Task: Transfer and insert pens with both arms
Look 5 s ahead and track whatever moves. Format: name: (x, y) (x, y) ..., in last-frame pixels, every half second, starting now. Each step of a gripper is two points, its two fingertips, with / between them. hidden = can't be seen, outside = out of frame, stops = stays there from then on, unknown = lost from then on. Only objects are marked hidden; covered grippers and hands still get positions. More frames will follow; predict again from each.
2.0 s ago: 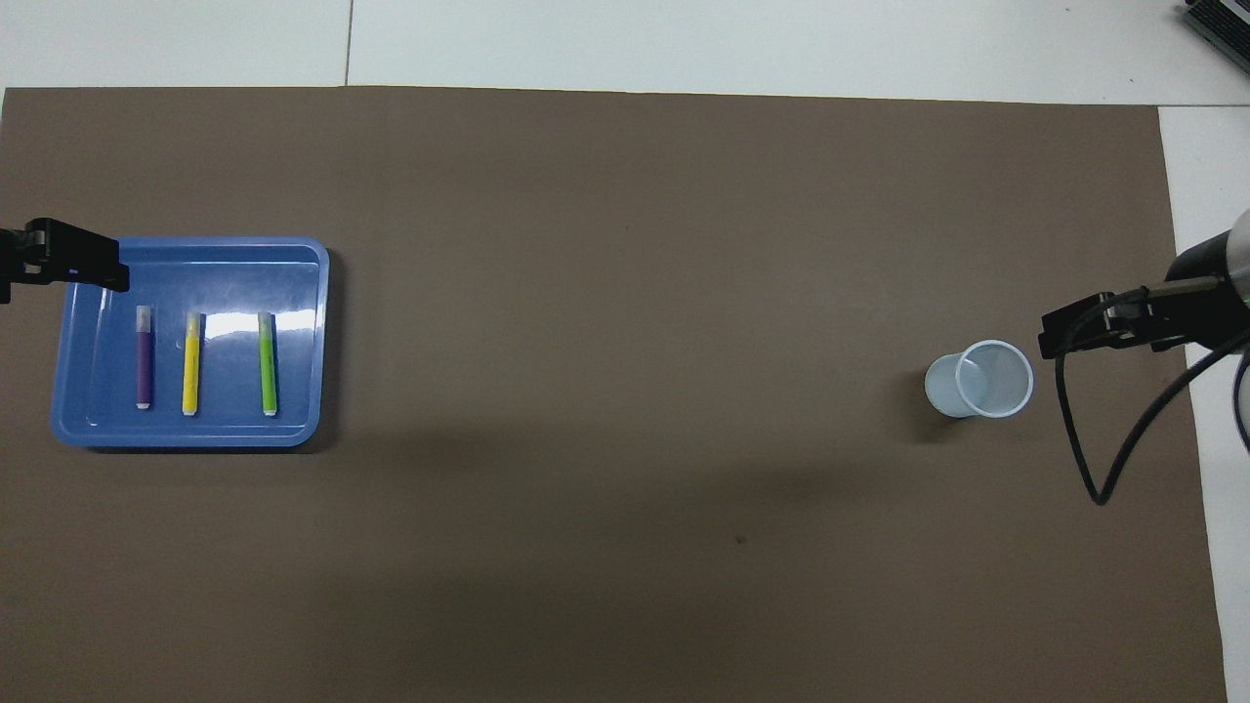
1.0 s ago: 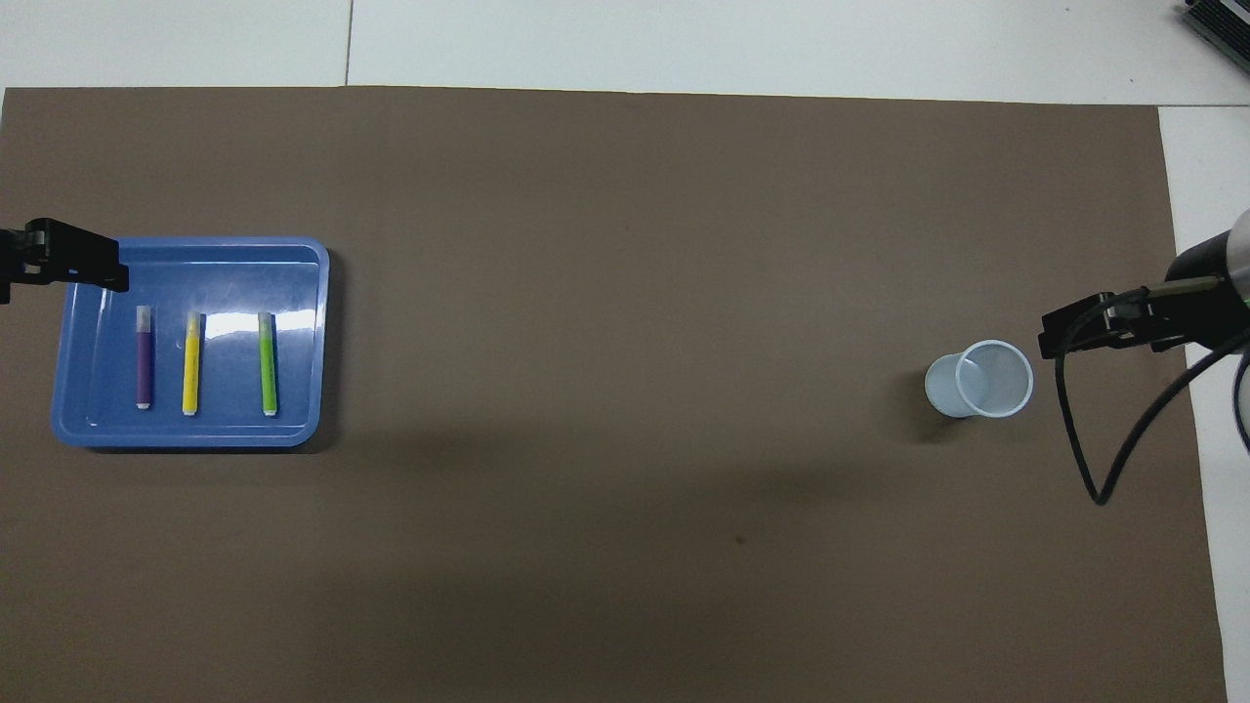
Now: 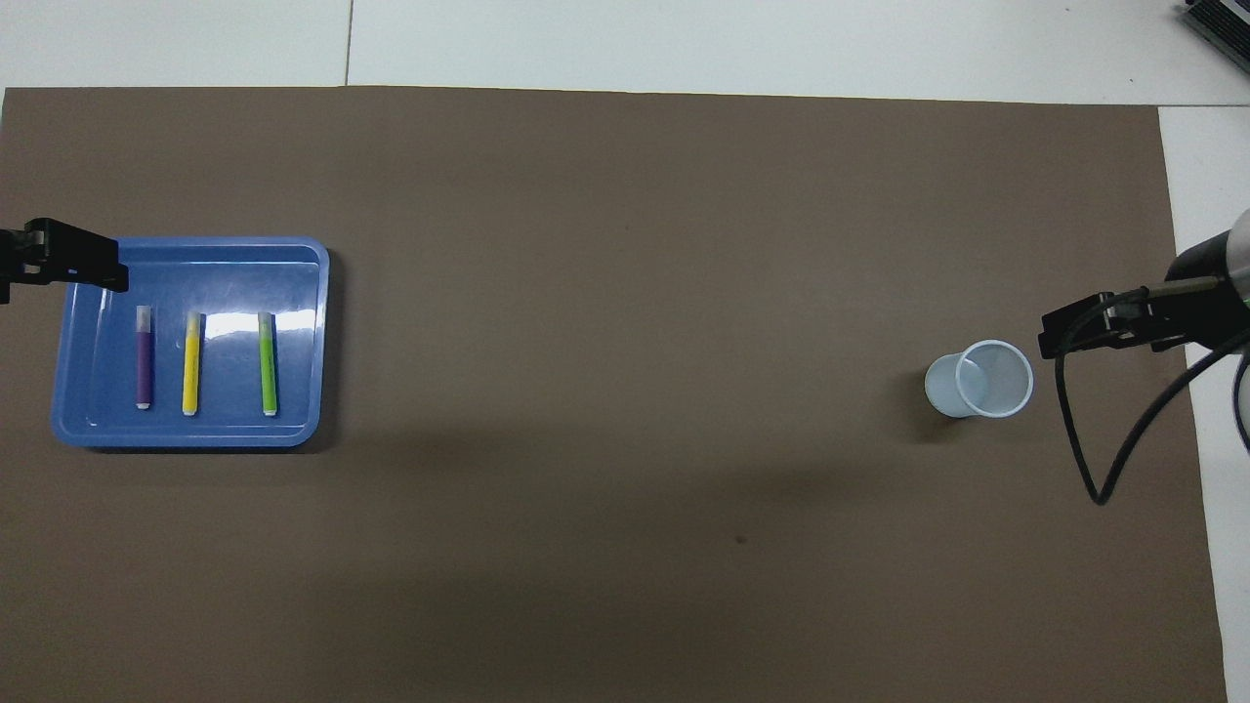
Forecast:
robot's left gripper: (114, 278)/(2, 289) (114, 278)/(2, 289) (115, 278)/(2, 289) (115, 278)/(3, 290) (118, 283)/(7, 295) (151, 293)/(51, 307) (180, 312)/(88, 327) (222, 307)/(140, 321) (243, 306)/(168, 322) (269, 311)/(199, 325) (285, 338)/(219, 352)

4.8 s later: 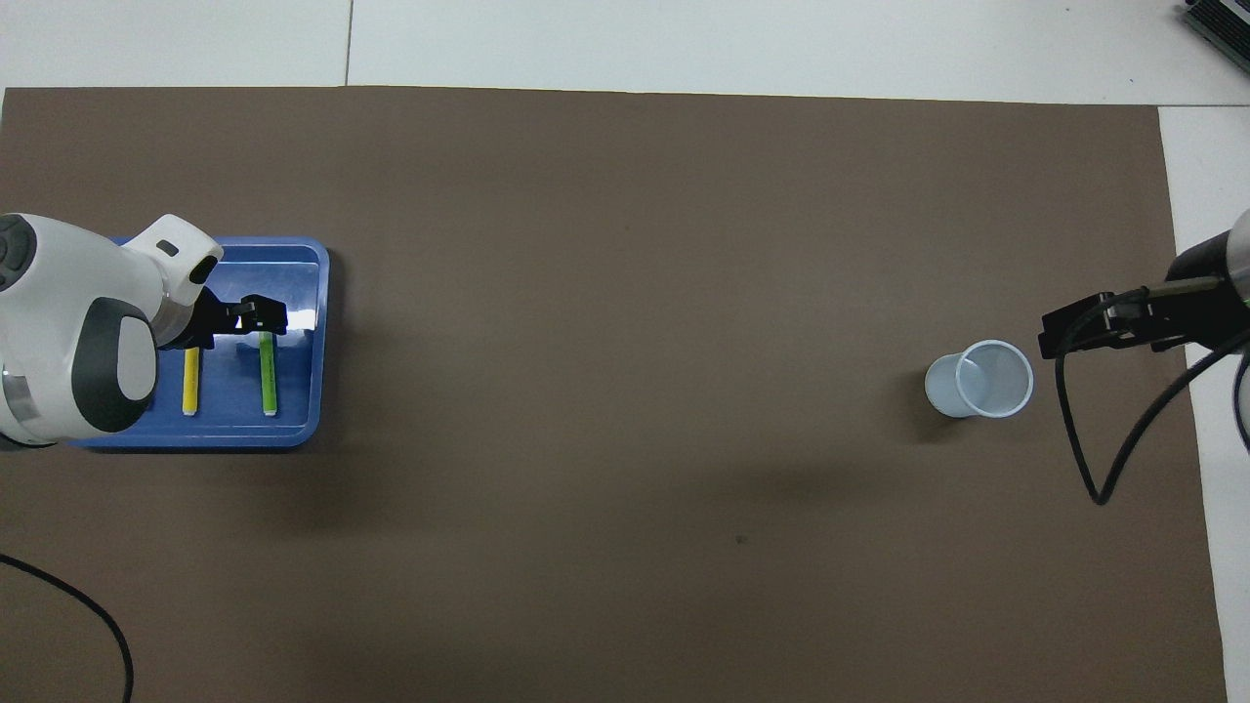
green pen: (268, 363) (268, 363) (268, 363) (264, 363) (264, 362) (257, 355) (227, 330) (205, 308) (248, 285) (320, 290) (393, 340)
robot's left gripper: (280, 326)/(213, 340) (290, 352)/(230, 364) (286, 351)/(238, 360) (270, 350)/(255, 353) (268, 350)/(256, 353) (265, 342)/(253, 346) (230, 314)/(217, 319) (197, 286)/(185, 297) (236, 265)/(230, 281) (290, 268)/(290, 287) (370, 336)/(370, 356)
robot's right gripper: (1152, 339)/(1049, 346) (1152, 339)/(1049, 346) (1152, 339)/(1049, 346) (1152, 339)/(1049, 346) (1152, 339)/(1049, 346) (1152, 339)/(1049, 346) (1152, 339)/(1049, 346) (1155, 339)/(1051, 345) (1180, 327)/(1074, 331) (1090, 301)/(997, 304) (938, 313)/(863, 297)

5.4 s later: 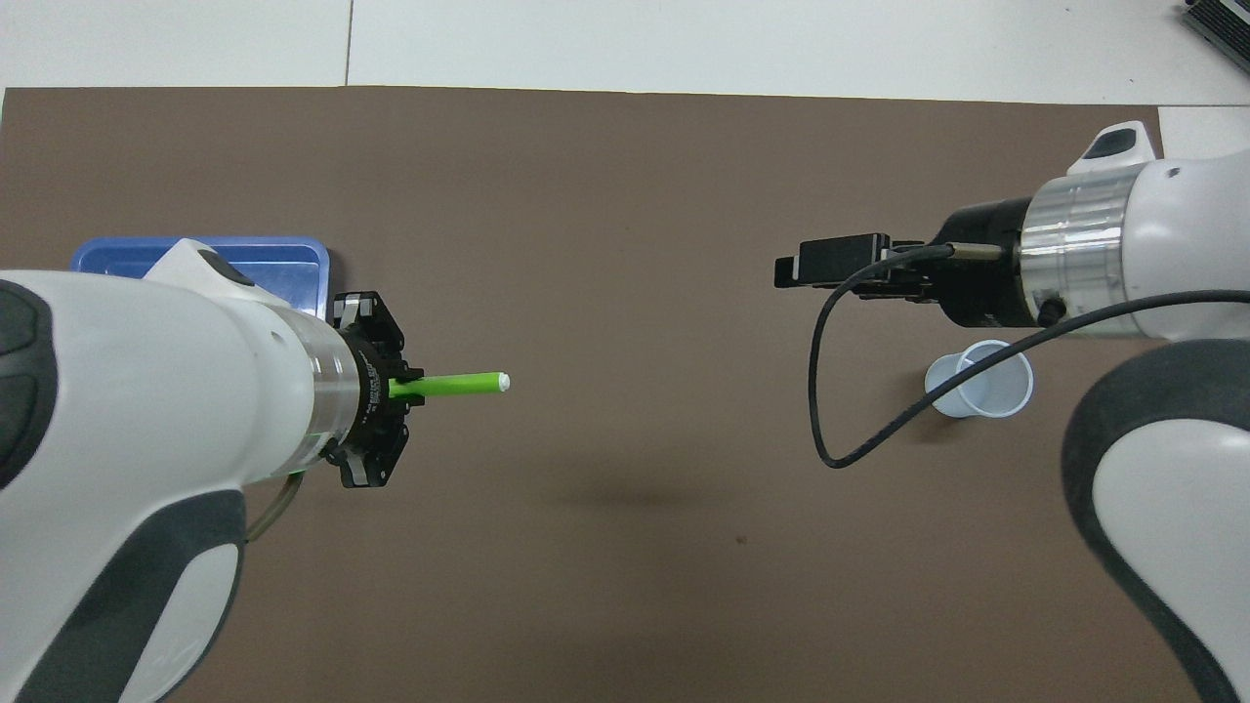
green pen: (443, 387) (487, 424) (496, 430) (495, 430) (490, 432) (490, 432) (486, 431) (481, 430) stops
robot's left gripper: (410, 375)/(411, 396) (451, 416)/(452, 437) (458, 422)/(460, 442) (457, 422)/(458, 443) (454, 422)/(456, 443) (454, 422)/(455, 443) (453, 423)/(454, 443) stops
robot's right gripper: (857, 285)/(779, 273) (794, 310)/(721, 286) (703, 336)/(630, 297) (606, 376)/(545, 314) (582, 415)/(531, 356) (547, 442)/(503, 390) (541, 437)/(507, 395) (526, 436)/(508, 415) stops

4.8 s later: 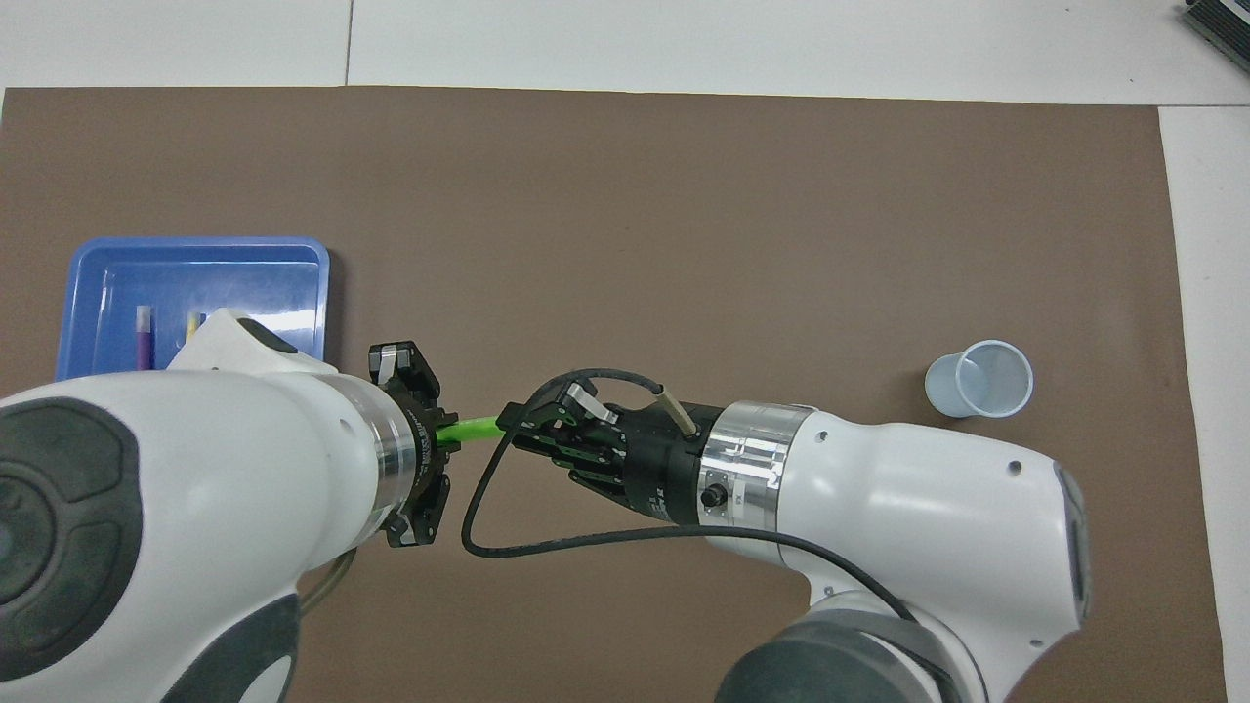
green pen: (476, 428) (479, 424) (508, 428) (714, 425) (900, 405) (999, 382) (997, 374) (972, 375) (973, 372) (981, 368) hidden
robot's left gripper: (443, 420)/(446, 441) (445, 408)/(449, 458) (442, 398)/(449, 469) (420, 395)/(413, 465) (361, 385)/(331, 447) (226, 393)/(180, 438) (150, 414)/(99, 444) (156, 399)/(107, 418) (153, 362)/(99, 380) (158, 345)/(107, 358) (182, 333)/(131, 343)
robot's right gripper: (518, 433)/(505, 418) (518, 431)/(506, 417) (549, 432)/(535, 421) (733, 426)/(717, 427) (924, 389)/(908, 398) (1022, 362)/(1009, 375) (1023, 352)/(1011, 364) (1012, 358)/(992, 380) (1090, 338)/(1028, 403) (1018, 349)/(949, 413) (944, 393)/(864, 419)

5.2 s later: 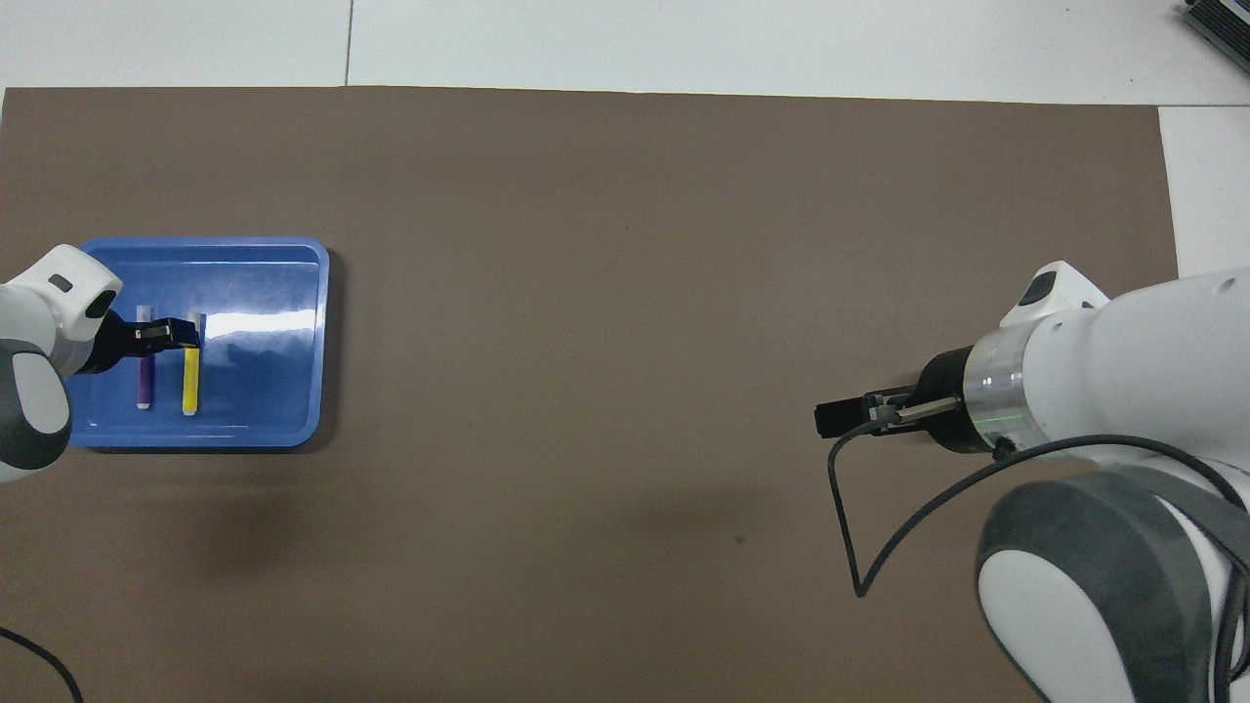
yellow pen: (191, 363) (191, 363) (191, 363) (191, 363) (192, 361) (192, 344) (182, 322) (210, 323) (277, 343) (357, 378) (407, 414)
robot's left gripper: (193, 337)/(143, 346) (206, 345)/(157, 353) (214, 353)/(172, 360) (196, 354)/(184, 356) (200, 353)/(188, 356) (193, 328)/(181, 333) (181, 304)/(171, 315) (179, 302)/(172, 317) (270, 322)/(266, 339) (339, 362)/(337, 380) (381, 402)/(382, 421)
robot's right gripper: (902, 409)/(819, 420) (858, 422)/(777, 411) (816, 427)/(741, 397) (773, 434)/(704, 384) (772, 435)/(703, 385) (772, 435)/(704, 385) (772, 435)/(704, 384) (770, 432)/(702, 381) (717, 428)/(649, 380) (691, 413)/(630, 357) (639, 419)/(579, 360)

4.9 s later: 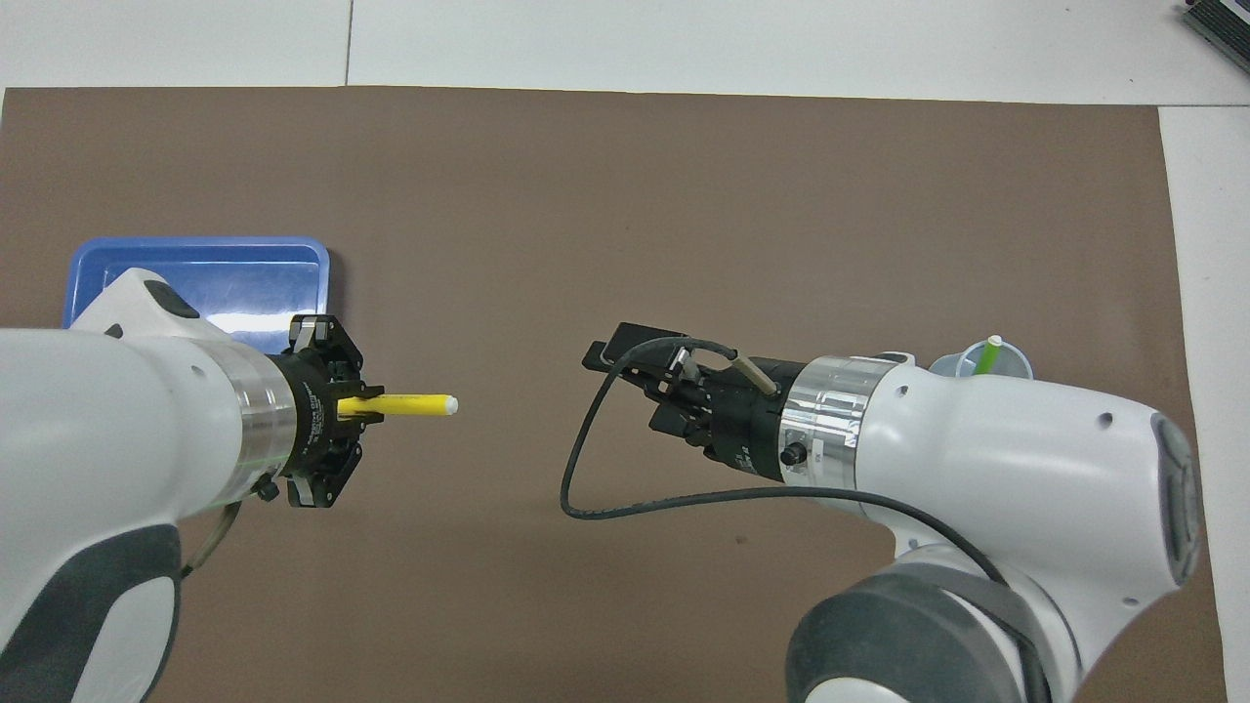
yellow pen: (394, 404) (434, 436) (447, 449) (445, 451) (442, 453) (434, 450) (432, 449) (433, 448) (439, 435) (490, 429) (619, 426)
robot's left gripper: (370, 391)/(370, 410) (409, 425)/(410, 445) (417, 438)/(418, 458) (415, 439)/(416, 459) (414, 440)/(415, 460) (405, 438)/(407, 458) (405, 437)/(408, 457) (405, 436)/(408, 457) (406, 421)/(413, 481) (408, 415)/(412, 498) (395, 447)/(371, 520)
robot's right gripper: (653, 414)/(592, 357) (588, 446)/(523, 388) (533, 466)/(477, 415) (521, 456)/(469, 405) (492, 469)/(449, 430) (476, 458)/(460, 443) (475, 456)/(460, 442) (475, 455)/(460, 441) (482, 440)/(469, 428) (520, 425)/(506, 415) (703, 415)/(687, 413)

